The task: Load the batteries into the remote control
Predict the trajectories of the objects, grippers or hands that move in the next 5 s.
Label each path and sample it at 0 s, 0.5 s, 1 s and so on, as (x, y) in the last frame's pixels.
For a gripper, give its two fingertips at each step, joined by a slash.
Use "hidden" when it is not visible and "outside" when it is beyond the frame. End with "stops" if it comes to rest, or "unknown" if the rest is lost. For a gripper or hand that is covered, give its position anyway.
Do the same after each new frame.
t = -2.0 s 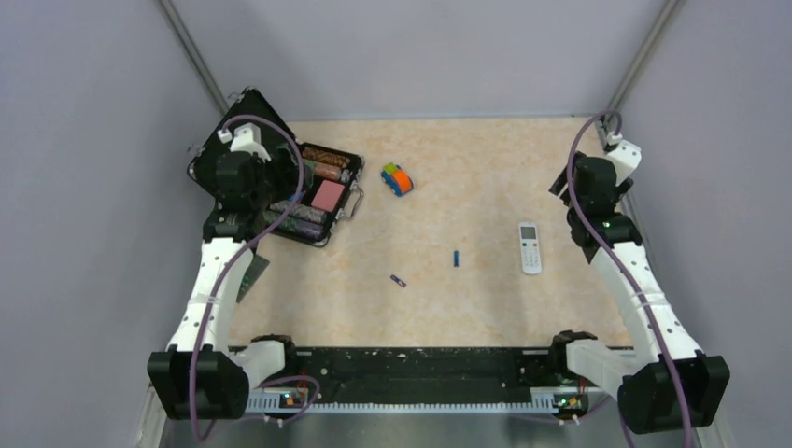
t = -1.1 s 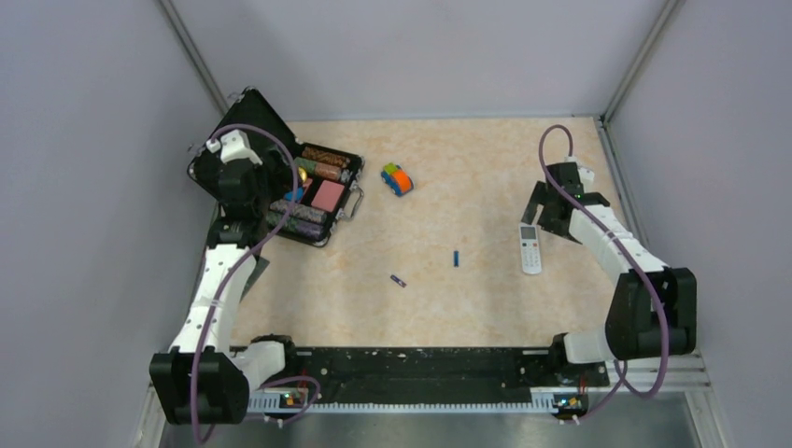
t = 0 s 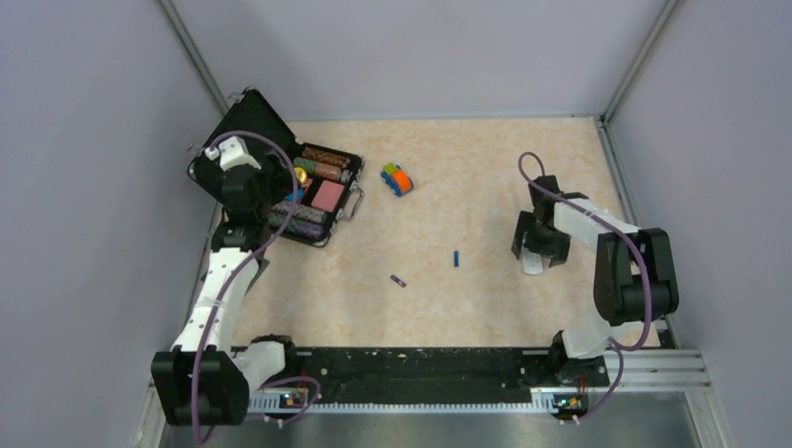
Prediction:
white remote control: (530, 248) (520, 245) (460, 204) (417, 180) (402, 183) (399, 186) (394, 183) (389, 179) (386, 179) (385, 174) (380, 157)
white battery cover: hidden hidden hidden (417, 198) (409, 205) (405, 208) (401, 200) (397, 193) (395, 190) (394, 185) (392, 170)
robot's left gripper: (260, 187)/(290, 170) (277, 185)/(308, 173) (352, 167)/(366, 168) (396, 165)/(400, 176) (407, 163)/(411, 167) (406, 163)/(410, 163) (397, 158)/(406, 153) (381, 166)/(390, 154) (378, 169)/(388, 156) (375, 172)/(390, 156) (375, 165)/(382, 159)
robot's right gripper: (520, 257)/(549, 264) (507, 256)/(522, 260) (437, 205)/(444, 208) (409, 195)/(409, 195) (399, 204)/(398, 205) (395, 206)/(396, 207) (396, 196)/(407, 193) (383, 194)/(407, 178) (383, 199)/(394, 193) (384, 200)/(389, 196) (380, 186)/(382, 184)

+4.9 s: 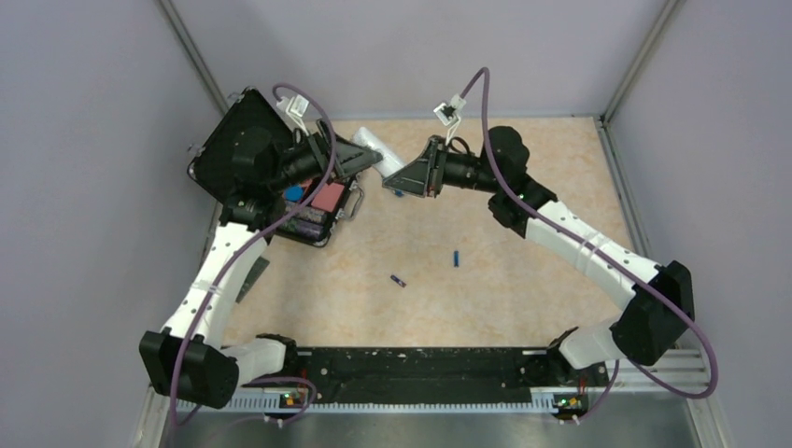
white remote control: (381, 156) (376, 163) (375, 167) (374, 166) (374, 169) (369, 169) (367, 167) stops
robot's left gripper: (372, 161)/(380, 154) (377, 160)/(381, 157) (374, 159)/(376, 158) (373, 162)/(376, 161) (372, 164)/(374, 164) (360, 159)/(364, 159) stops
robot's right gripper: (383, 183)/(385, 181) (379, 191)/(379, 190) (380, 194)/(380, 194) (380, 194)/(380, 193) (381, 192)/(387, 193) (415, 165)/(422, 167) (398, 175)/(404, 179) (393, 175)/(396, 178) stops

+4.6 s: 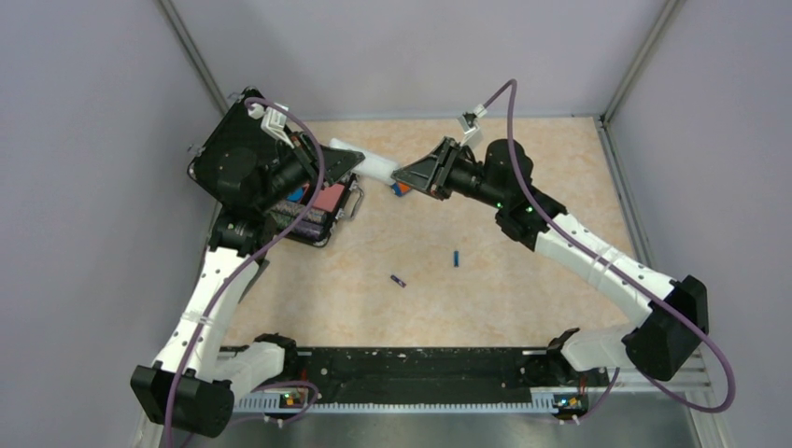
white remote control: (366, 162) (364, 161) (363, 159) (363, 159) (360, 163) (360, 179) (358, 192) (364, 199) (370, 201) (373, 202) (366, 213)
white battery cover: (387, 173) (385, 172) (384, 171) (399, 196) (469, 298) (508, 269) (570, 276) (572, 276) (571, 275) (569, 272) (560, 264)
robot's left gripper: (359, 153)/(363, 154) (358, 153)/(362, 153) (357, 151)/(361, 152) (358, 150)/(362, 151) (352, 150)/(357, 151) (355, 167)/(360, 167) (353, 187)/(358, 185) (359, 192)/(364, 190) (367, 193)/(371, 190) (368, 193)/(372, 190) (360, 200)/(365, 198)
robot's right gripper: (392, 174)/(396, 177) (391, 171)/(393, 173) (386, 172)/(389, 173) (384, 178)/(385, 178) (380, 177)/(381, 178) (378, 173)/(380, 174) (448, 199)/(455, 204) (532, 221)/(555, 238) (561, 259)/(587, 283) (565, 257)/(576, 270) (526, 234)/(531, 240)

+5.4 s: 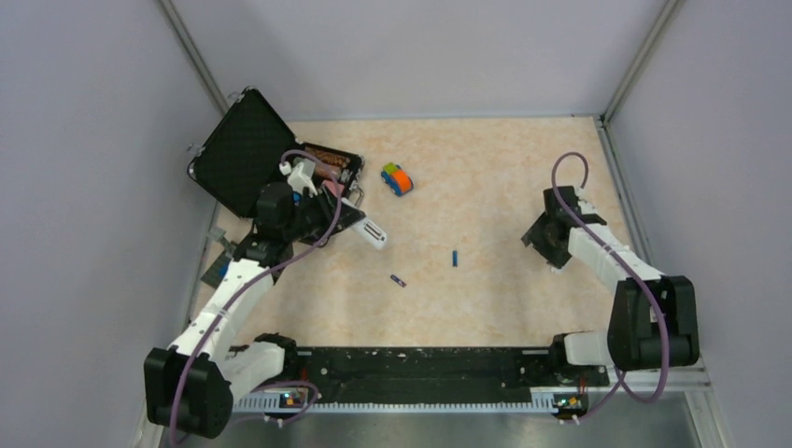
white remote control: (364, 225) (364, 234) (364, 234) (365, 232) (370, 235) (374, 239) (372, 240) (367, 239) (344, 231) (321, 236) (318, 241)
white battery cover: (556, 261) hidden (557, 264) (534, 254) (525, 250) (525, 250) hidden hidden hidden hidden hidden
robot's left gripper: (359, 216)/(363, 214) (359, 225)/(364, 223) (358, 225)/(364, 223) (359, 222)/(364, 221) (367, 225)/(371, 225) (371, 228)/(375, 231) (370, 229)/(374, 231) (368, 229)/(372, 231) (337, 221)/(343, 221) (313, 229)/(319, 227) (310, 234)/(316, 231)
robot's right gripper: (529, 246)/(548, 261) (543, 260)/(568, 275) (549, 258)/(564, 267) (528, 250)/(536, 254) (510, 238)/(534, 249) (454, 252)/(469, 252) (448, 250)/(455, 250) (448, 253)/(457, 252) (412, 263)/(425, 257) (385, 275)/(396, 265) (389, 280)/(397, 272)

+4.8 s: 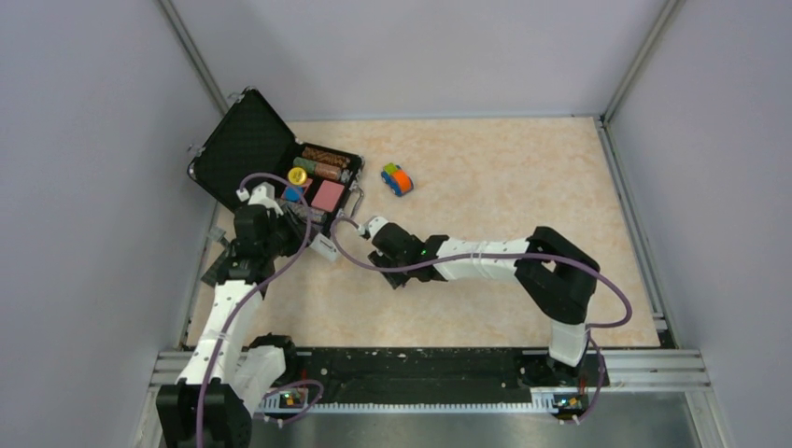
white remote control: (318, 240) (318, 243) (328, 243) (351, 238) (357, 239) stops
purple battery: (397, 281) (397, 281) hidden hidden hidden (370, 240) (370, 243) stops
robot's left gripper: (310, 233)/(316, 230) (312, 236)/(318, 233) (322, 234)/(327, 232) (348, 227)/(351, 223) (356, 230)/(359, 225) stops
robot's right gripper: (388, 278)/(396, 269) (391, 280)/(396, 275) (394, 270)/(395, 269) (380, 217)/(381, 216) (367, 219)/(368, 218) (361, 225)/(362, 224) (363, 232)/(364, 231) (363, 235)/(364, 234) (363, 239)/(366, 237) stops

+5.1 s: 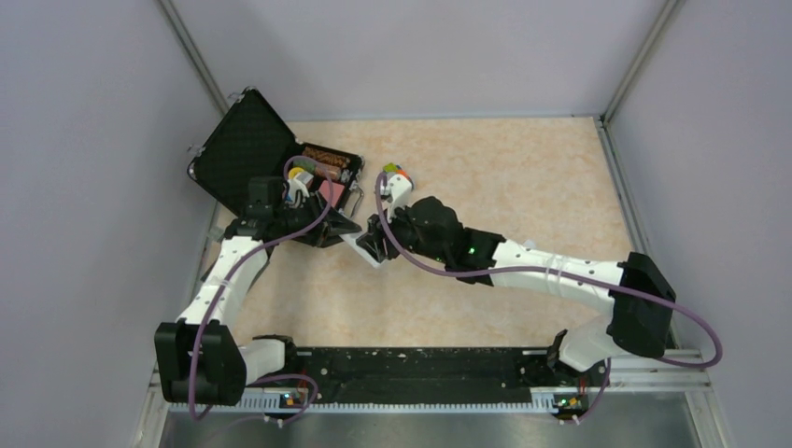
white remote control: (359, 244) (361, 233) (360, 215) (360, 213) stops
purple battery: (370, 248) hidden (371, 219) (372, 217) stops
robot's left gripper: (357, 233)/(360, 228) (357, 221)/(359, 217) (355, 206)/(357, 201) (355, 203)/(357, 198) (355, 199)/(357, 194) (356, 200)/(358, 195) (356, 200)/(358, 195) (356, 200)/(358, 195) (356, 201)/(358, 196) (358, 197)/(359, 191) (359, 194)/(360, 188)
robot's right gripper: (357, 240)/(369, 229) (360, 219)/(394, 209) (375, 197)/(401, 217) (366, 209)/(387, 236) (360, 202)/(379, 231) (357, 198)/(375, 227) (361, 201)/(375, 227) (361, 203)/(372, 224) (362, 207)/(371, 225) (362, 202)/(366, 214) (364, 190)/(371, 216)

